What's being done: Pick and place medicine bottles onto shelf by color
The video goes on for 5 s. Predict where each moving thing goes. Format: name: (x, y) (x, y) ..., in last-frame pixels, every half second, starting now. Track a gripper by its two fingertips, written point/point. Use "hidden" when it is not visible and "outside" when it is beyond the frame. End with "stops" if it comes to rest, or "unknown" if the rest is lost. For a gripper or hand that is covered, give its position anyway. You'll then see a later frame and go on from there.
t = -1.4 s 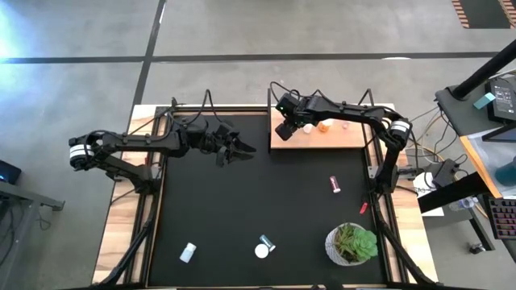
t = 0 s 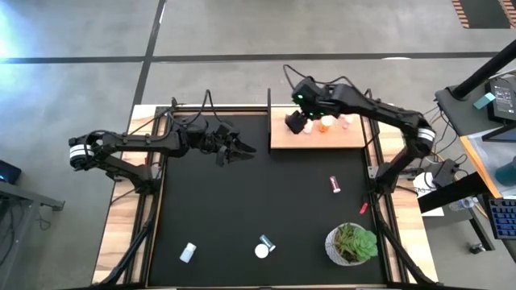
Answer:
pink bottle with white cap: (335, 184) (335, 184) (335, 184) hidden hidden hidden hidden hidden hidden (279, 152) (265, 149)
robot's left gripper: (256, 151)/(254, 156) (257, 160)/(254, 166) (261, 159)/(259, 164) (261, 170)/(259, 175) (260, 173)/(258, 178) (260, 172)/(258, 178) (260, 170)/(259, 175) (261, 168)/(259, 174) (261, 167)/(259, 176) (261, 160)/(261, 171) (261, 149)/(261, 161)
robot's right gripper: (296, 117)/(304, 110) (319, 156)/(327, 148) (343, 182)/(346, 171) (346, 188)/(338, 180) (342, 189)/(333, 184) (338, 190)/(330, 186) (337, 190)/(332, 186) (328, 192)/(326, 187) (299, 178)/(298, 172) (276, 152)/(277, 146) (262, 147)/(263, 141)

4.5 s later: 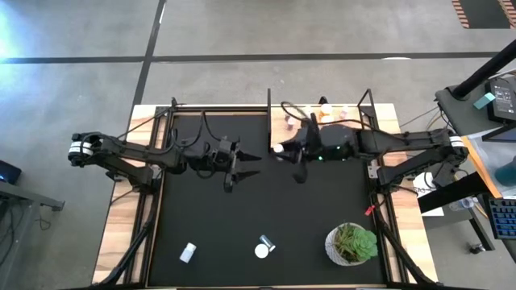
pink bottle with white cap: (279, 152) (265, 149) (259, 148) (258, 147) (259, 150) (260, 168) (260, 180) stops
robot's left gripper: (261, 160)/(261, 171) (261, 149)/(261, 161) (260, 144)/(262, 154) (261, 148)/(261, 153) (261, 148)/(261, 153) (259, 175)/(259, 178) (258, 186)/(258, 190) (262, 190)/(262, 194) stops
robot's right gripper: (276, 152)/(277, 146) (262, 147)/(263, 141) (256, 147)/(257, 141) (257, 145)/(258, 139) (258, 152)/(261, 141) (282, 167)/(284, 152) (269, 189)/(268, 175) (264, 188)/(263, 174) (264, 187)/(263, 175) stops

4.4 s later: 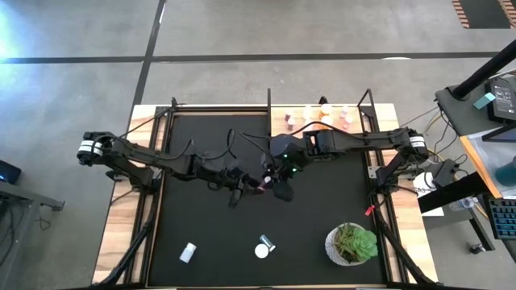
pink bottle with white cap: (264, 184) (264, 183) (268, 175) (275, 161) hidden hidden hidden hidden hidden hidden hidden
robot's left gripper: (264, 188)/(263, 192) (264, 188)/(263, 192) (265, 182)/(264, 191) (264, 174)/(264, 183) (263, 167)/(262, 176) (259, 166)/(256, 174) (258, 147)/(257, 154) (256, 137)/(257, 144) stops
robot's right gripper: (264, 185)/(264, 177) (264, 184)/(264, 178) (268, 176)/(268, 171) (283, 165)/(284, 161) (321, 146)/(324, 141) (338, 143)/(342, 140) (345, 144)/(349, 140) (349, 141)/(352, 137) stops

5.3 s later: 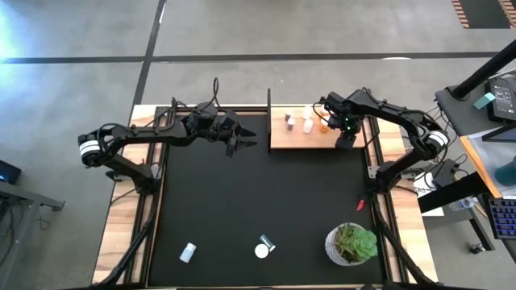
robot's left gripper: (256, 136)/(256, 143) (256, 136)/(256, 143) (256, 136)/(256, 143) (257, 139)/(257, 146) (254, 156)/(253, 164) (244, 180)/(241, 189) (243, 190)/(243, 200) (246, 196)/(247, 206) (237, 213)/(237, 224) (231, 213)/(232, 222) (231, 213)/(232, 222)
robot's right gripper: (348, 139)/(350, 135) (347, 139)/(350, 134) (348, 134)/(353, 126) (339, 126)/(347, 119) (303, 152)/(309, 143) (281, 178)/(284, 167) (283, 201)/(284, 189) (280, 226)/(278, 208) (272, 247)/(264, 230) (268, 257)/(260, 241) (266, 260)/(257, 245)

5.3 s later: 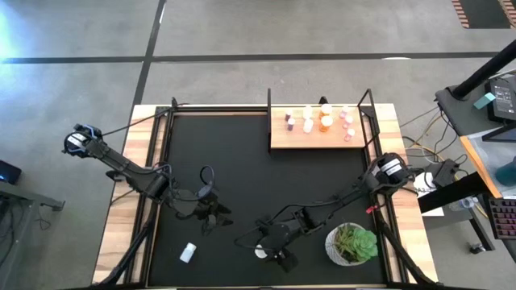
orange bottle with white cap: (261, 251) (261, 251) (261, 251) (275, 224) (292, 192) (309, 159) hidden hidden hidden hidden hidden
robot's left gripper: (231, 213)/(232, 222) (231, 213)/(233, 222) (231, 213)/(233, 222) (231, 213)/(233, 222) (234, 201)/(237, 209) (237, 178)/(243, 187) (242, 133)/(249, 141) (235, 115)/(244, 121) stops
robot's right gripper: (265, 261)/(256, 245) (263, 261)/(255, 246) (262, 261)/(255, 247) (264, 257)/(259, 245) (276, 219)/(273, 207) (301, 165)/(306, 155) (314, 142)/(324, 139) (319, 135)/(329, 133) stops

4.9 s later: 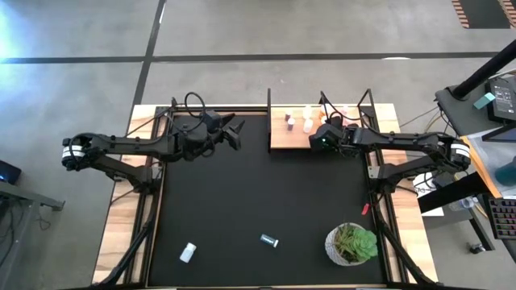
robot's left gripper: (235, 115)/(244, 120) (235, 115)/(244, 120) (235, 115)/(244, 120) (235, 115)/(244, 120) (235, 115)/(244, 121) (238, 118)/(246, 124) (251, 142)/(254, 151) (257, 177)/(259, 188) (259, 208)/(261, 220) (254, 221)/(254, 234) (250, 225)/(250, 238)
robot's right gripper: (321, 133)/(331, 130) (321, 134)/(331, 131) (320, 134)/(331, 132) (320, 134)/(331, 132) (320, 134)/(331, 131) (323, 129)/(338, 124) (306, 143)/(319, 134) (298, 192)/(304, 178) (288, 231)/(290, 215) (278, 250)/(280, 233) (276, 252)/(278, 236)

